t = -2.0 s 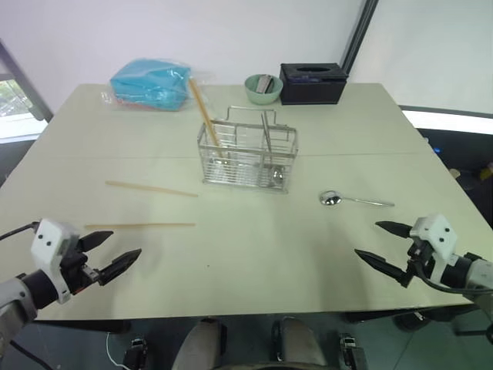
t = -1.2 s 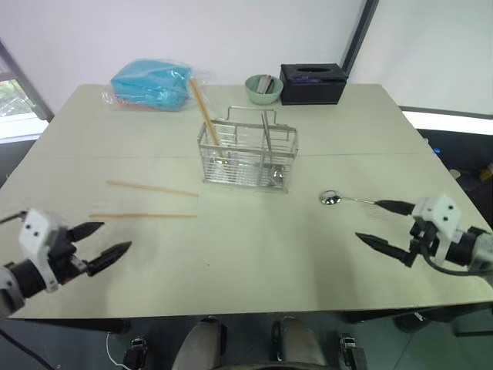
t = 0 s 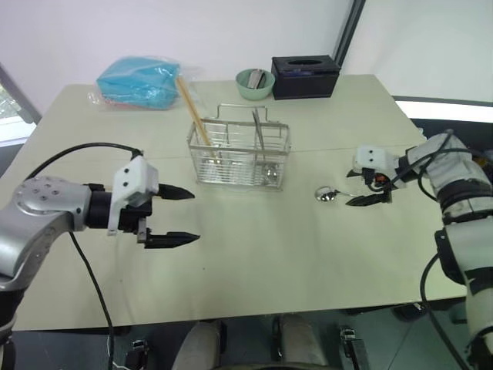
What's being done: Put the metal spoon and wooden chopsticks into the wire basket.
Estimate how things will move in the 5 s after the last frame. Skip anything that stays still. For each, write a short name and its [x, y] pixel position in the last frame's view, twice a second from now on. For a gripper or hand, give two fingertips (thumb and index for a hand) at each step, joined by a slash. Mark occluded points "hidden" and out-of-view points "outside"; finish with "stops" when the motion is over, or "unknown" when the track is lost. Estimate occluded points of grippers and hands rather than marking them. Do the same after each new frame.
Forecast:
metal spoon: [350, 196] [354, 193] [340, 183] [287, 55] [270, 117] [275, 137] [277, 145] stops
left gripper: [195, 197]/[200, 237] [191, 185]/[200, 225] [184, 172]/[196, 210] [176, 154]/[190, 191] [177, 149]/[192, 186] [150, 159]/[161, 195] [138, 175]/[144, 209] [153, 188]/[153, 217] [153, 189]/[152, 217] [153, 192]/[152, 219] [154, 194]/[154, 219]
right gripper: [347, 176]/[345, 203] [340, 189]/[340, 193] [327, 180]/[323, 187] [282, 36]/[278, 42] [266, 105]/[263, 108] [295, 97]/[289, 124] [304, 148]/[299, 185] [306, 173]/[296, 206] [325, 165]/[308, 193] [333, 164]/[311, 188] [335, 162]/[312, 184]
human hand: outside outside outside outside [482, 146]/[481, 136] [472, 116]/[464, 110] outside outside [486, 160]/[481, 152] outside outside

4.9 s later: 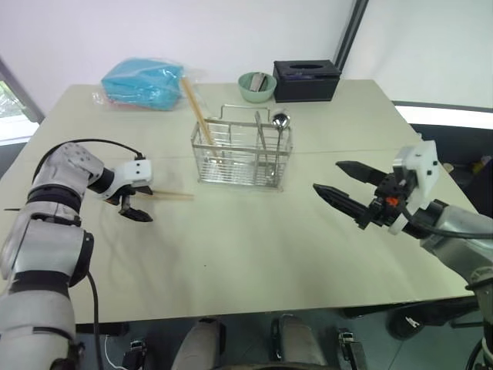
metal spoon: [277, 145] [277, 145] [277, 145] [277, 145] [283, 146] [281, 145] [280, 145] [280, 145] [285, 146] [288, 146] [290, 146]
wooden chopstick: [144, 197] [144, 201] [145, 206] [130, 202] [170, 92] [204, 59] [219, 90] [228, 124] [234, 131] [239, 131] [241, 132]
wooden chopstick: [146, 190] hidden hidden [133, 175] [141, 173] [139, 174] hidden [139, 174] [142, 172] [145, 172] [146, 172]
left gripper: [153, 193]/[153, 220] [156, 197]/[156, 214] [158, 201]/[158, 208] [144, 193]/[144, 198] [175, 76]/[176, 81] [205, 42]/[207, 45] [202, 59]/[215, 62] [184, 55]/[214, 59] [122, 103]/[151, 103] [113, 143]/[137, 140] [125, 157]/[144, 155]
right gripper: [336, 163]/[313, 184] [332, 162]/[310, 185] [327, 161]/[307, 186] [325, 159]/[305, 184] [322, 153]/[304, 180] [322, 154]/[303, 180] [324, 153]/[305, 179] [322, 151]/[302, 177] [312, 154]/[294, 179] [308, 156]/[290, 182] [306, 160]/[289, 187]

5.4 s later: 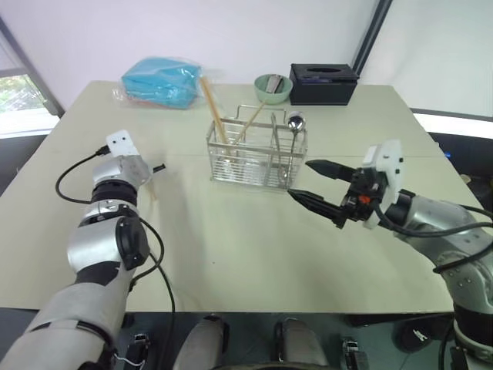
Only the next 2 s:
wooden chopstick: [147, 172] [158, 94] [193, 32] [226, 66] [223, 108]
left gripper: [134, 168]/[149, 166] [151, 83]/[156, 83] [187, 21]/[191, 21] [226, 68]/[230, 69] [213, 76]/[246, 80]
right gripper: [305, 163]/[287, 190] [307, 162]/[288, 189] [310, 162]/[291, 189] [313, 162]/[294, 187] [319, 160]/[298, 183]

